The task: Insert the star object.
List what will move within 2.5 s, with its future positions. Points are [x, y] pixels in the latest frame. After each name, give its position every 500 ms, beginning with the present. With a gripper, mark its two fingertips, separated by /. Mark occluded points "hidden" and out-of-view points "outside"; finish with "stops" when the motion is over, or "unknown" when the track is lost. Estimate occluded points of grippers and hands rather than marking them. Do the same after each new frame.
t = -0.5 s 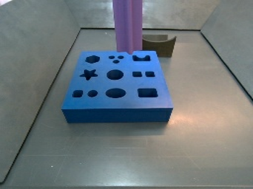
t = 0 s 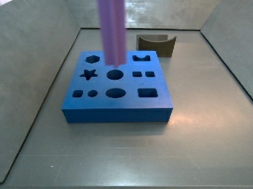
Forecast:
purple star peg: [113, 26] [89, 31] [82, 39] [78, 43] [86, 49] [88, 62]
robot gripper: outside [75, 5]/[97, 4] [68, 14]/[90, 13] [65, 19]/[87, 19] [74, 25]/[95, 25] [77, 41]/[97, 42]

